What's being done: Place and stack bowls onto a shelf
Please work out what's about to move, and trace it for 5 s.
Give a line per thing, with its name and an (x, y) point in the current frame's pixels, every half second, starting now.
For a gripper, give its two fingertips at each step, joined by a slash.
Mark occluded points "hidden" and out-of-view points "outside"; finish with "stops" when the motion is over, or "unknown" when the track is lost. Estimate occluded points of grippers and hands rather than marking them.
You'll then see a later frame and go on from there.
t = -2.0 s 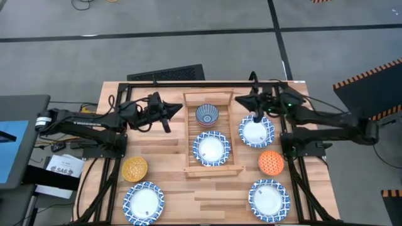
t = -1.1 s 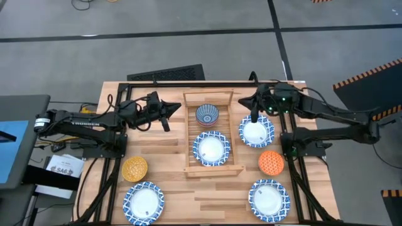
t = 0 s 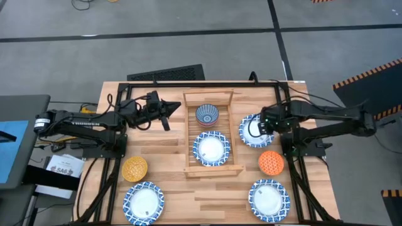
blue-rimmed white plate: (256, 131) (256, 131) (256, 131) (258, 129) (239, 132) (217, 136) (211, 146) stops
robot's right gripper: (269, 132)/(278, 131) (267, 124)/(276, 121) (266, 125)/(273, 121) (271, 123)/(271, 122) (262, 127)/(262, 127) (230, 130)/(231, 130) (224, 141)/(225, 141) (224, 140)/(226, 139) (228, 138)/(234, 133) (241, 134)/(245, 129) (228, 112)/(229, 105)

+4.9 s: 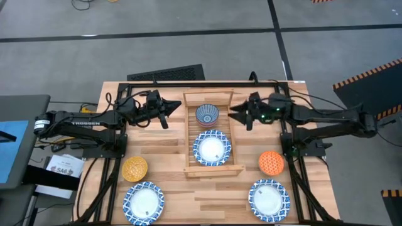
yellow patterned bowl: (134, 169) (134, 169) (134, 169) (134, 169) (134, 169) (134, 168) (135, 162) (148, 139) (180, 112) (198, 109) (201, 110)
robot's left gripper: (181, 101)/(181, 101) (181, 101)/(181, 101) (182, 103)/(183, 105) (155, 141)/(159, 146) (144, 165)/(152, 167) (144, 170)/(151, 172) (147, 170)/(147, 170) (154, 142)/(154, 142) (189, 119)/(189, 120) (202, 119)/(202, 119) (204, 120)/(204, 120)
robot's right gripper: (228, 114)/(230, 108) (228, 111)/(229, 104) (228, 111)/(229, 104) (228, 111)/(229, 104) (228, 112)/(230, 104) (228, 110)/(230, 103) (228, 110)/(230, 103) (229, 107)/(230, 100) (232, 98)/(233, 89) stops

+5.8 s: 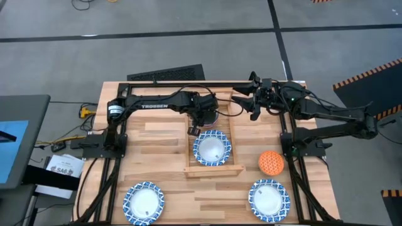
robot's left gripper: (205, 120)/(204, 122) (205, 117)/(204, 123) (208, 116)/(209, 118) (209, 115)/(209, 115) (207, 116)/(207, 116) (207, 117)/(207, 117) (197, 96)/(197, 96) (177, 97)/(177, 97) stops
robot's right gripper: (232, 97)/(233, 88) (232, 97)/(233, 88) (232, 97)/(233, 88) (232, 96)/(233, 87) (232, 95)/(234, 87) (232, 95)/(234, 87) (229, 98)/(231, 90) (228, 96)/(231, 88) (228, 99)/(230, 93) (265, 151)/(271, 146) (269, 156)/(276, 150)

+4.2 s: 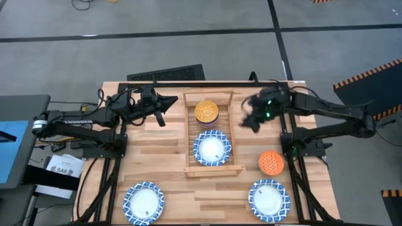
orange patterned bowl: (271, 163) (271, 163) (269, 161) (267, 156) (265, 152) (237, 135) (213, 119) (209, 113) (206, 108) stops
robot's right gripper: (239, 126)/(243, 121) (270, 158)/(277, 152) (268, 157)/(274, 150) (272, 156)/(274, 154) (271, 148)/(271, 147) (238, 127)/(238, 126) (217, 116)/(218, 115) (213, 112)/(214, 112) (217, 106)/(218, 106) (217, 110)/(218, 110) (214, 109)/(218, 109)

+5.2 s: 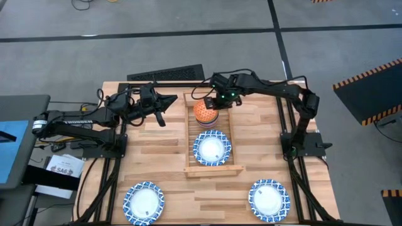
blue-rimmed white plate: (143, 203) (143, 203) (143, 203) (143, 203) (143, 203) (143, 203) (143, 203) (143, 203) (143, 202) (168, 155) (194, 127)
robot's left gripper: (177, 95)/(177, 95) (177, 97)/(177, 97) (171, 99)/(171, 99) (172, 100)/(172, 100) (172, 100)/(172, 100) (164, 136)/(164, 139) (150, 173)/(148, 182) (151, 182)/(148, 191) (146, 186)/(146, 187) (152, 129)/(152, 129) (186, 112)/(186, 112)
robot's right gripper: (214, 110)/(219, 109) (224, 111)/(231, 108) (229, 114)/(233, 112) (217, 106)/(217, 105) (224, 103)/(224, 103) (228, 106)/(228, 105) (228, 106)/(228, 106) (228, 107)/(228, 107) (228, 108)/(229, 107) (229, 108)/(229, 107) (232, 99)/(233, 98)

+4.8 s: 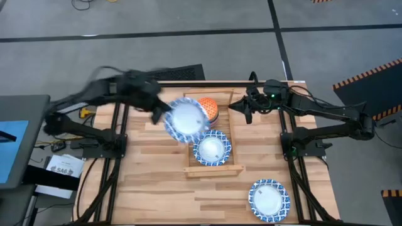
blue-rimmed white plate: (187, 120) (204, 139) (212, 144) (216, 145) (216, 147) stops
robot's left gripper: (171, 108)/(171, 108) (202, 126)/(202, 126) (203, 133)/(203, 133) (206, 139)/(206, 139) (202, 142)/(205, 143) (189, 123)/(194, 126) (179, 107)/(181, 111) (171, 105)/(172, 109) stops
robot's right gripper: (229, 106)/(229, 106) (237, 95)/(237, 95) (237, 97)/(238, 97) (238, 97)/(238, 96) (238, 96)/(238, 96) (238, 96)/(238, 96) (238, 98)/(238, 97) (241, 105)/(242, 104) (268, 154)/(271, 149) (271, 176)/(274, 169) (272, 188)/(275, 180)

